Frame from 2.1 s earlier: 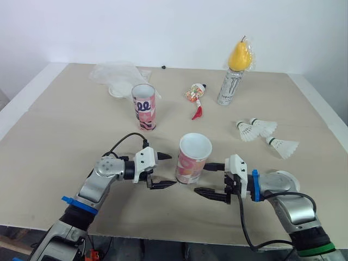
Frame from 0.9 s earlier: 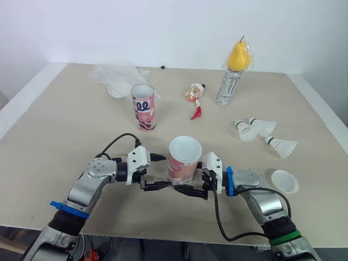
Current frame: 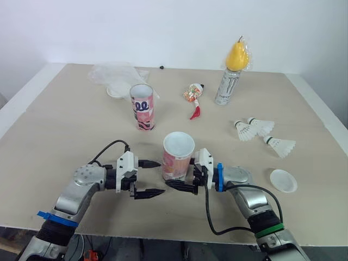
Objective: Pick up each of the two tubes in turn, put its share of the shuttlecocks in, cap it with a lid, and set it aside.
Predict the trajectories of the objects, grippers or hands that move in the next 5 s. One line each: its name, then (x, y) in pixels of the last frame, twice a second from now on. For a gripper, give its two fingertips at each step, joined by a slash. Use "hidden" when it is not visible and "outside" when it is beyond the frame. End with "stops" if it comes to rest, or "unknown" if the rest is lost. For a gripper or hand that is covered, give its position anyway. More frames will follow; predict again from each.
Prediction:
pink and orange capped tube: (177, 157) (181, 158) (184, 158) (228, 142) (309, 142) (344, 158) (342, 163) (341, 167) (340, 170) stops
left gripper: (162, 165)/(166, 190) (162, 163)/(166, 189) (162, 162)/(167, 188) (170, 162)/(173, 190) (179, 164)/(181, 193) (182, 164)/(185, 194) (182, 165)/(185, 194) (181, 164)/(184, 194) (181, 163)/(185, 192) (178, 156)/(184, 183) (168, 145)/(178, 167)
right gripper: (165, 182)/(174, 160) (167, 182)/(177, 161) (169, 183)/(179, 162) (200, 161)/(217, 147) (280, 149)/(302, 143) (319, 160)/(340, 155) (313, 165)/(336, 159) (313, 171)/(339, 166) (312, 184)/(344, 183) (282, 183)/(309, 176) (235, 166)/(252, 146)

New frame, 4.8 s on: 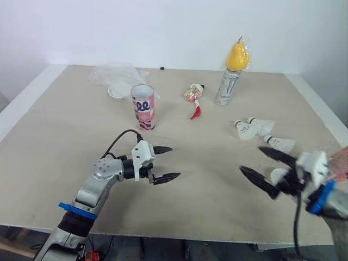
pink tube with blue lettering: (144, 107) (145, 107) (146, 106) (147, 106) (146, 105) (145, 104) (175, 130) (187, 141) (189, 143) stops
white shuttlecock: (247, 131) (247, 131) (247, 131) (247, 131) (247, 131) (247, 131) (247, 131) (247, 131) (245, 128) (243, 125) (236, 122)
left gripper: (173, 149)/(181, 173) (161, 140)/(173, 157) (150, 130)/(165, 141) (138, 121)/(158, 125) (137, 119)/(157, 123) (136, 117)/(156, 120) (164, 134)/(171, 148) (172, 144)/(175, 161) (174, 146)/(177, 163) (175, 147)/(178, 165) (175, 148)/(179, 165)
right gripper: (240, 167)/(258, 147) (228, 163)/(243, 143) (216, 160)/(228, 139) (204, 157)/(213, 135) (202, 154)/(212, 133) (201, 152)/(212, 130) (226, 144)/(247, 135) (234, 136)/(257, 133) (235, 132)/(253, 130) (236, 129)/(246, 127) (232, 128)/(240, 125)

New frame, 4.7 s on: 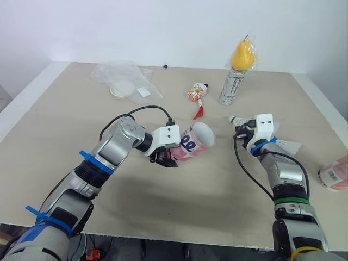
white shuttlecock: (242, 123) (232, 121) (221, 119) (214, 117) (204, 129) hidden hidden hidden hidden hidden hidden
white shuttlecock: (283, 146) (283, 146) (283, 146) (283, 146) (283, 146) (283, 146) (285, 146) (286, 146) (287, 145) (290, 135) (253, 125)
left gripper: (175, 148)/(178, 165) (176, 148)/(179, 165) (176, 147)/(180, 164) (177, 147)/(181, 164) (177, 147)/(181, 165) (178, 148)/(182, 165) (179, 150)/(183, 167) stops
right gripper: (236, 128)/(244, 126) (229, 128)/(237, 124) (222, 129)/(231, 123) (217, 128)/(225, 120) (212, 139)/(209, 116) (262, 132)/(284, 115) (263, 138)/(286, 126) (265, 144)/(288, 137) (270, 146)/(285, 142) (278, 137)/(286, 135) (247, 134)/(254, 129)

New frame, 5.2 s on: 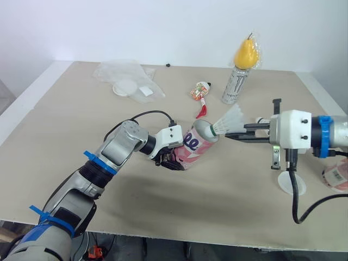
white shuttlecock: (227, 123) (212, 131) (200, 138) (200, 138) (199, 139) (198, 139) (198, 139) (198, 139) (197, 138) hidden hidden
white shuttlecock: (268, 126) (268, 126) (268, 126) (268, 126) (268, 126) (267, 125) (265, 124) (259, 115) (250, 96) (218, 128) (208, 134)
right gripper: (225, 135)/(231, 128) (219, 137)/(224, 115) (225, 139)/(232, 113) (253, 135)/(275, 132) (251, 127)/(273, 123) (247, 123)/(269, 119) (244, 121)/(264, 117) (251, 117)/(259, 114) (244, 105)/(251, 102) (218, 140)/(226, 131) (220, 138)/(223, 114)

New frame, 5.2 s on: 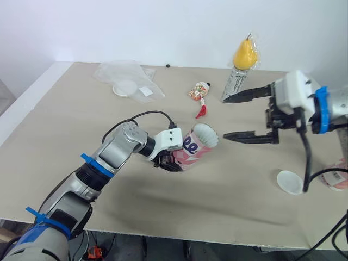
white shuttlecock: (203, 138) (206, 140) hidden hidden hidden hidden hidden hidden (203, 138) (200, 140) (196, 143)
left gripper: (179, 153)/(184, 171) (178, 153)/(182, 170) (178, 152)/(182, 170) (178, 152)/(182, 170) (179, 153)/(183, 170) (180, 153)/(183, 171) (178, 153)/(182, 170) (177, 152)/(181, 170) (179, 153)/(183, 171) (185, 154)/(190, 172) (191, 154)/(198, 174)
right gripper: (223, 136)/(223, 101) (219, 128)/(219, 123) (204, 139)/(203, 135) (192, 148)/(190, 145) (193, 148)/(191, 145) (194, 149)/(192, 145) (190, 148)/(189, 145) (189, 147)/(187, 144) (203, 141)/(201, 138) (230, 147)/(229, 144) (259, 156)/(260, 154)

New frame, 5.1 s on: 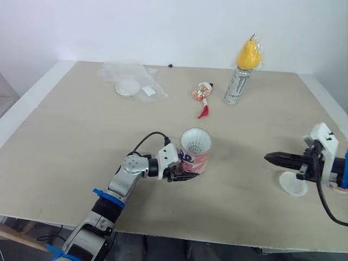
pink tube with blue lettering: (195, 152) (197, 152) (198, 153) (198, 154) (199, 155) (200, 154) (201, 154) stops
white shuttlecock: (196, 144) (197, 144) (199, 145) (199, 146) (200, 146) (201, 145) (202, 145) (203, 145) hidden hidden hidden
round white plastic lid: (290, 182) (290, 182) (290, 182) (290, 182) (281, 173) (265, 159) (250, 145) (215, 138) (208, 138) stops
right gripper: (264, 158)/(266, 156) (279, 172)/(289, 152) (293, 179)/(296, 158) (286, 181)/(287, 160) (274, 171)/(275, 154) (258, 152)/(259, 141) (243, 133)/(244, 128) (207, 126)/(206, 122) (199, 129)/(198, 125) (198, 131)/(197, 127) (202, 136)/(195, 124)

